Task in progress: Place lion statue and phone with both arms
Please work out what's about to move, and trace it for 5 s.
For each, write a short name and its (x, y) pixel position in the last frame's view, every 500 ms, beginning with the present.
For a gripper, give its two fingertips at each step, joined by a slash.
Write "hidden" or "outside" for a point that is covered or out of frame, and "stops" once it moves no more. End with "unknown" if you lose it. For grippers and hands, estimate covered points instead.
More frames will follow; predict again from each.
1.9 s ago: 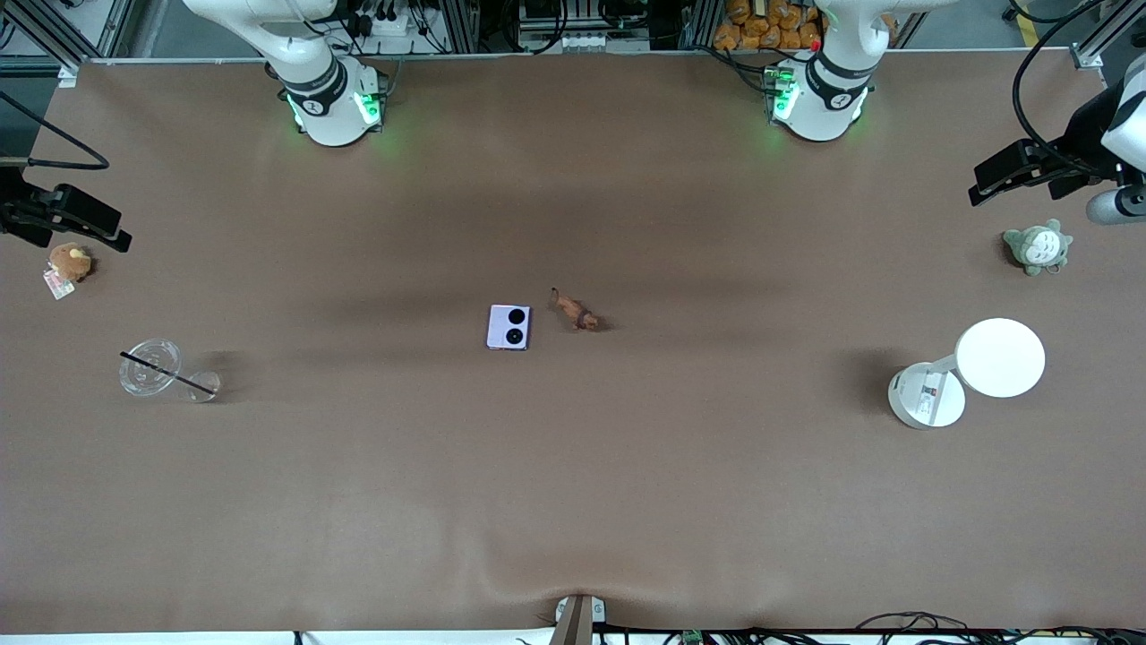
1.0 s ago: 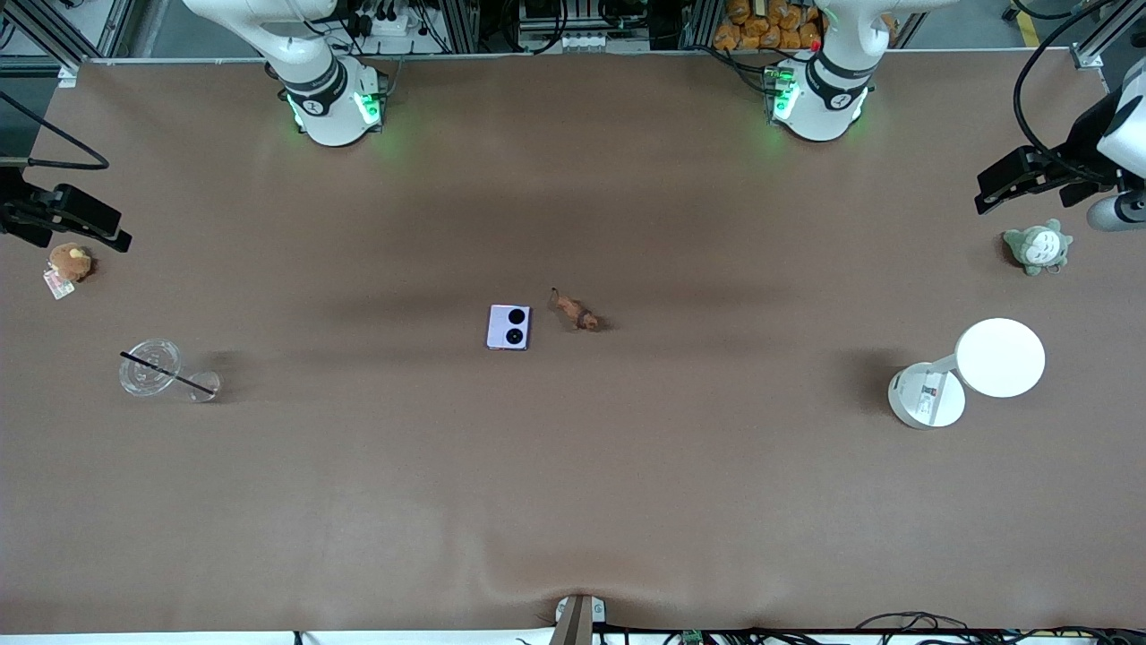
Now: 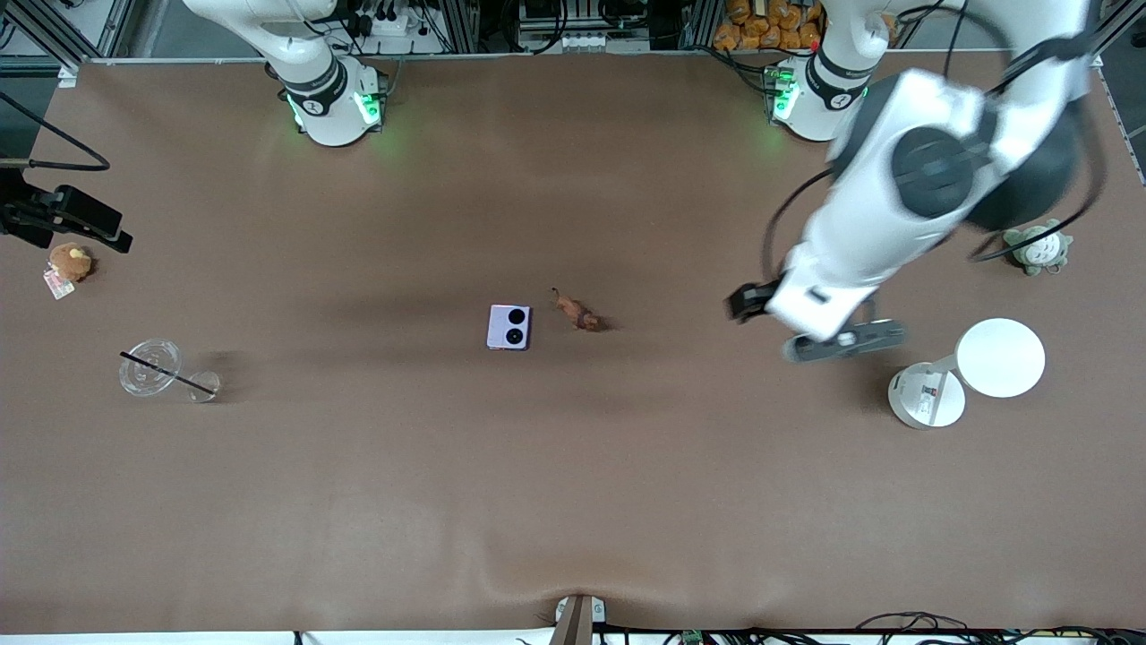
robot's left gripper: (746, 319)/(808, 307) (639, 342)/(688, 318) (585, 340)/(626, 311) (562, 335)/(598, 305) (569, 338)/(597, 315) (576, 336)/(594, 321) (581, 339)/(595, 329) (612, 357)/(629, 348) (691, 375)/(711, 370) (751, 379)/(773, 377) (801, 384)/(823, 384)
robot's right gripper: (53, 242)/(126, 246) (132, 289)/(203, 286) (181, 288)/(250, 281) (270, 294)/(332, 295) (325, 323)/(383, 330) (402, 320)/(454, 322) (433, 334)/(481, 331) (432, 333)/(480, 331) (472, 326)/(518, 327) (484, 328)/(528, 330) (489, 330)/(526, 332)

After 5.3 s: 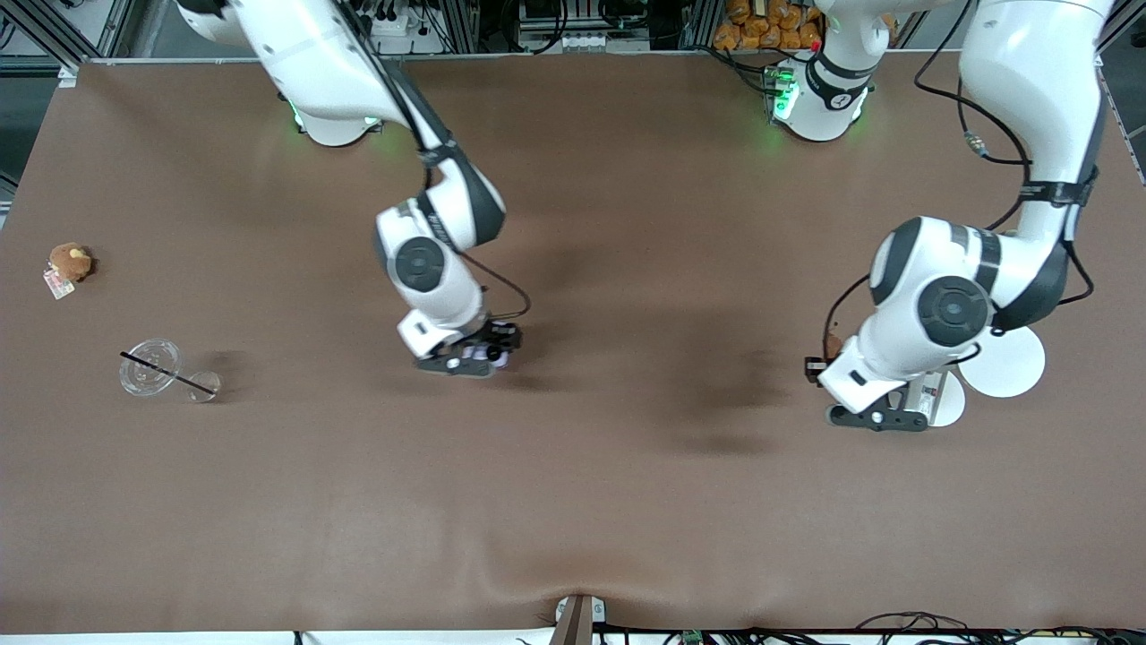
lavender folded phone: (485, 346) (353, 363) (284, 381) (262, 394) stops
robot's left gripper: (822, 385)/(844, 386) (835, 389)/(855, 391) (828, 396)/(848, 399) (821, 398)/(839, 400) (814, 399)/(849, 404) (836, 387)/(890, 394) (913, 333)/(980, 334) (961, 293)/(1035, 291) (970, 233)/(1050, 228) (980, 201)/(1057, 195) (976, 205)/(1052, 199)
robot's right gripper: (467, 344)/(506, 348) (324, 365)/(368, 367) (251, 381)/(294, 380) (239, 400)/(280, 398) (240, 400)/(279, 400) (238, 402)/(283, 402) (225, 420)/(273, 418) (161, 402)/(215, 400) (85, 338)/(147, 334) (55, 262)/(128, 258) (49, 219)/(123, 220)

